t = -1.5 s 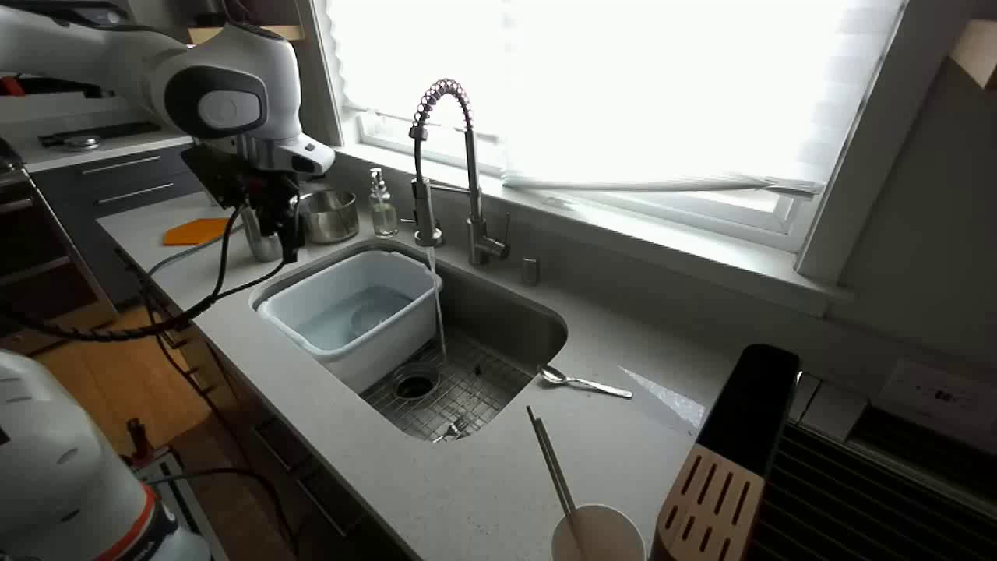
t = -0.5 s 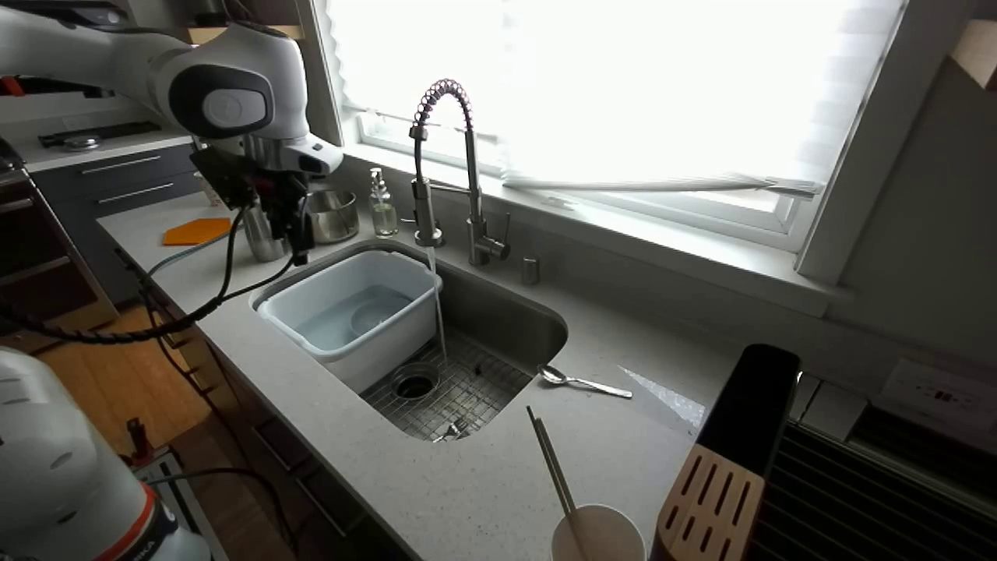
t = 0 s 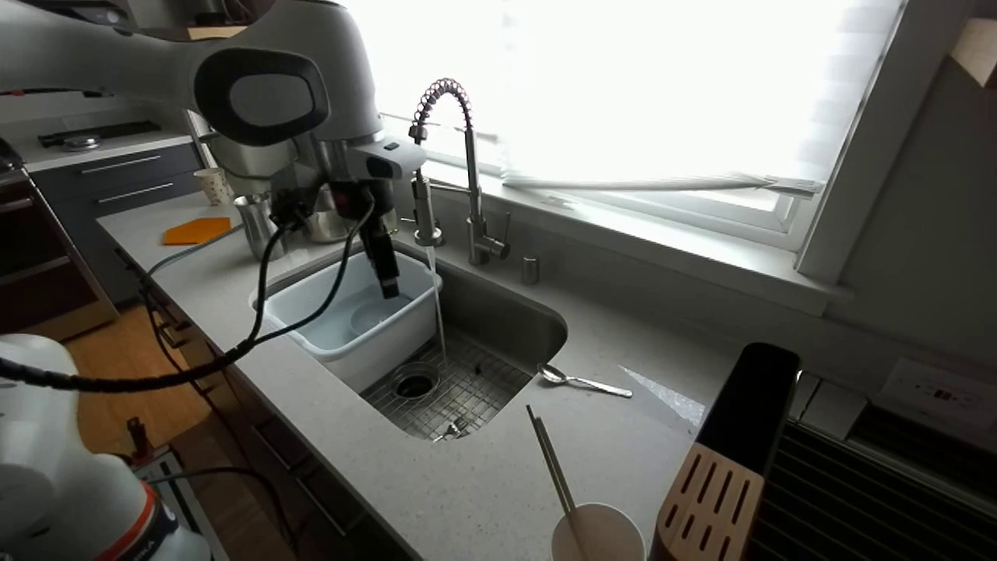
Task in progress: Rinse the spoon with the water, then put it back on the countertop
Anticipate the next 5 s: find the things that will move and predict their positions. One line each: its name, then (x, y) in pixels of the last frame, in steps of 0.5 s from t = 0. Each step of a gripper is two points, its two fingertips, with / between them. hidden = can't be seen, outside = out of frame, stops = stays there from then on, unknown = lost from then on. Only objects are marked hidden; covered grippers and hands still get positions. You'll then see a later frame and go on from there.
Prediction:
metal spoon: (583, 382) (583, 382) (583, 382) (583, 382) (583, 382) (583, 382) (583, 382) (583, 382) (584, 381) (564, 359) (537, 330)
gripper: (391, 297)/(379, 269) (447, 315)/(436, 284) (446, 312)/(435, 281) (506, 325)/(492, 290) (560, 358)/(549, 319) (583, 386)/(573, 347) (590, 396)/(584, 358) (592, 395)/(590, 371) (594, 387)/(594, 383) (592, 380)/(592, 376) (558, 336)/(558, 332)

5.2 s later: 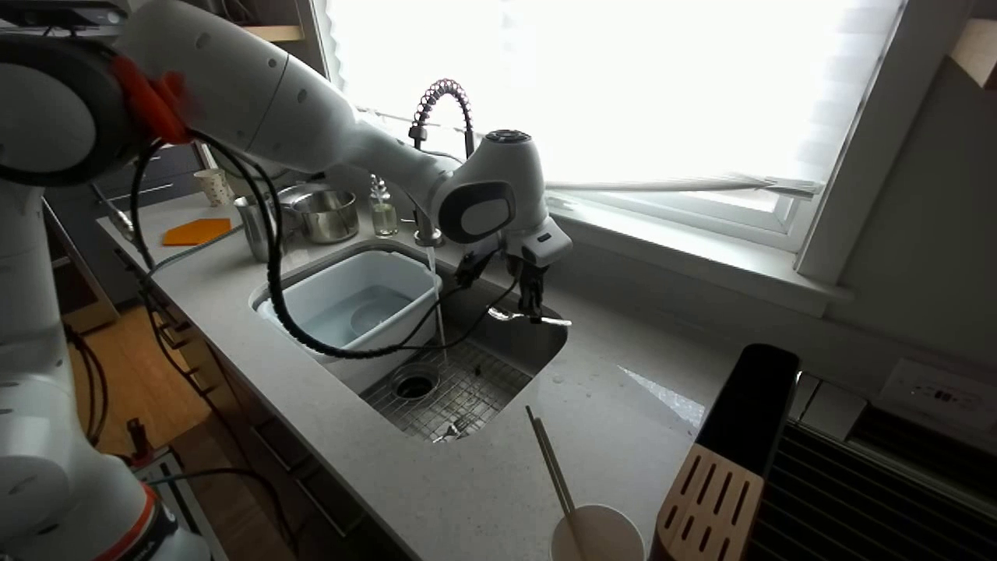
metal spoon: (527, 318) (509, 307) (492, 297) (477, 287) (471, 283) (467, 282) (465, 281) (464, 281) (469, 287) (481, 298) (495, 316)
gripper: (537, 323)/(538, 320) (504, 311)/(504, 308) (496, 306)/(497, 302) (487, 293)/(488, 289) (481, 289)/(481, 285) (477, 288)/(478, 284) (475, 289)/(476, 285) (473, 288)/(474, 285) (474, 291)/(475, 287) (487, 305)/(489, 302) (502, 322)/(503, 318)

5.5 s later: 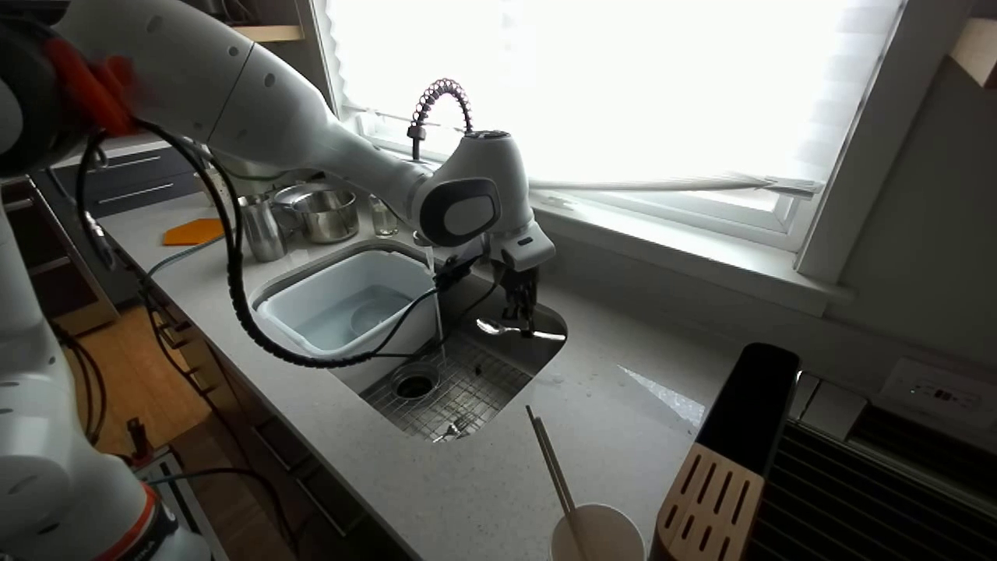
metal spoon: (519, 330) (557, 346) (564, 352) (578, 362) (590, 377) (589, 387) stops
gripper: (527, 337)/(528, 333) (567, 353)/(569, 349) (575, 359)/(576, 354) (589, 368)/(590, 364) (600, 386)/(601, 381) (600, 395)/(601, 390) (605, 397)/(608, 377) (586, 366)/(595, 331) (542, 322)/(554, 295) (508, 294)/(516, 271) (485, 281)/(490, 258)

